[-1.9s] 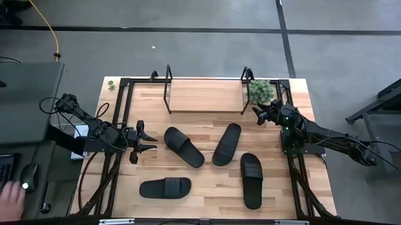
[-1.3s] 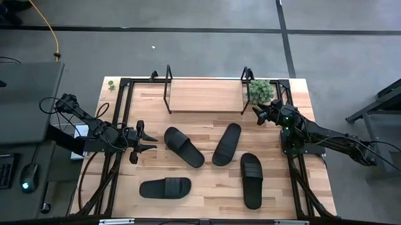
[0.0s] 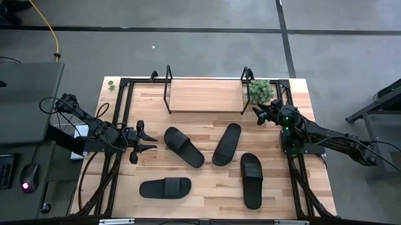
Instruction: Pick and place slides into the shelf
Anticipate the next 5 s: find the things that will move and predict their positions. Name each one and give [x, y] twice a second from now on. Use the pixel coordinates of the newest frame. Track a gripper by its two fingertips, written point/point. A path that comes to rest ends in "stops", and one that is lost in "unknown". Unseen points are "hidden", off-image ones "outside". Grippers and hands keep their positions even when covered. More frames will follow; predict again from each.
robot's left gripper: [157, 142]/[157, 146] [157, 141]/[157, 146] [157, 141]/[157, 145] [157, 132]/[157, 136] [155, 125]/[155, 129] [147, 113]/[148, 117] stops
robot's right gripper: [252, 108]/[257, 105] [253, 108]/[258, 103] [253, 107]/[258, 104] [255, 104]/[260, 102] [251, 109]/[255, 108] [250, 108]/[253, 106] [255, 104]/[254, 100] [253, 113]/[252, 106] [252, 118]/[252, 110] [242, 129]/[243, 120] [235, 141]/[238, 131]

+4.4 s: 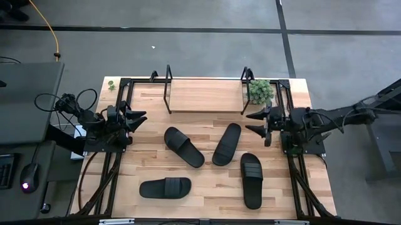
robot's right gripper: [244, 127]/[245, 117] [236, 139]/[239, 128] [232, 150]/[235, 140] [230, 162]/[234, 153] [234, 179]/[238, 170] [242, 191]/[246, 181] [244, 191]/[247, 182] [257, 181]/[260, 174] [252, 177]/[255, 170] [252, 169]/[256, 162] [254, 166]/[254, 166]

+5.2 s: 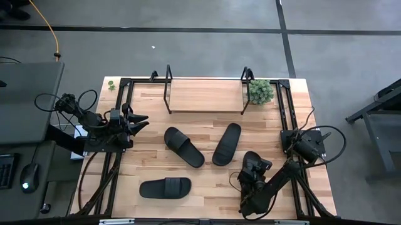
black slide sandal: [252, 178] [249, 179] [240, 164] [236, 137] [233, 114] [231, 97] [234, 92] [235, 90] [235, 92] stops
robot's left gripper: [149, 118]/[149, 122] [149, 118]/[149, 122] [149, 118]/[149, 122] [148, 117]/[148, 121] [145, 111]/[146, 116] [143, 108]/[145, 112] [142, 105]/[143, 109] stops
robot's right gripper: [254, 166]/[254, 165] [251, 163]/[251, 163] [241, 147]/[241, 147] [237, 123]/[237, 123] [239, 96]/[239, 96] [231, 83]/[231, 83] [231, 79]/[231, 79] [234, 79]/[234, 79] [234, 81]/[234, 81] [235, 83]/[235, 83] [234, 85]/[234, 85]

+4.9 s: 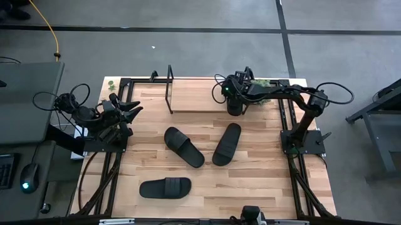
robot's right gripper: [234, 85]/[234, 85] [235, 85]/[235, 85] [237, 84]/[237, 84] [237, 86]/[238, 82] [237, 87]/[237, 83] [236, 89]/[237, 85] [236, 91]/[237, 85] [236, 93]/[238, 85] [231, 101]/[233, 92] [221, 111]/[223, 101] [214, 122]/[215, 113]

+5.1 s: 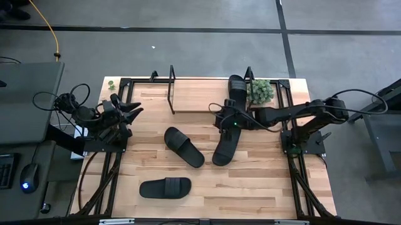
robot's left gripper: [142, 105]/[143, 109] [144, 115]/[144, 119] stops
robot's right gripper: [212, 124]/[214, 114] [206, 136]/[206, 126] [204, 138]/[204, 128] [196, 141]/[196, 131] [193, 140]/[193, 130] [190, 141]/[191, 131] [185, 145]/[185, 136] [180, 146]/[180, 137] [181, 141]/[182, 133] [182, 137]/[182, 137] [182, 137]/[182, 137]

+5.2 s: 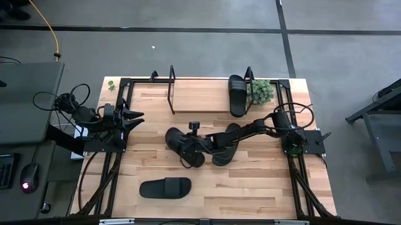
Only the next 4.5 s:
black slide sandal: [185, 147] [187, 144] [188, 140] [191, 129] [198, 104] [204, 88] [210, 78] [213, 76] [215, 83] [216, 86]
robot's right gripper: [182, 136]/[182, 136] [184, 132]/[184, 132] [186, 129]/[186, 129] [189, 118]/[189, 118] [195, 94]/[195, 94] [215, 63]/[215, 63] [220, 54]/[220, 54] [220, 63]/[220, 63] [220, 72]/[220, 72] [222, 79]/[222, 79]

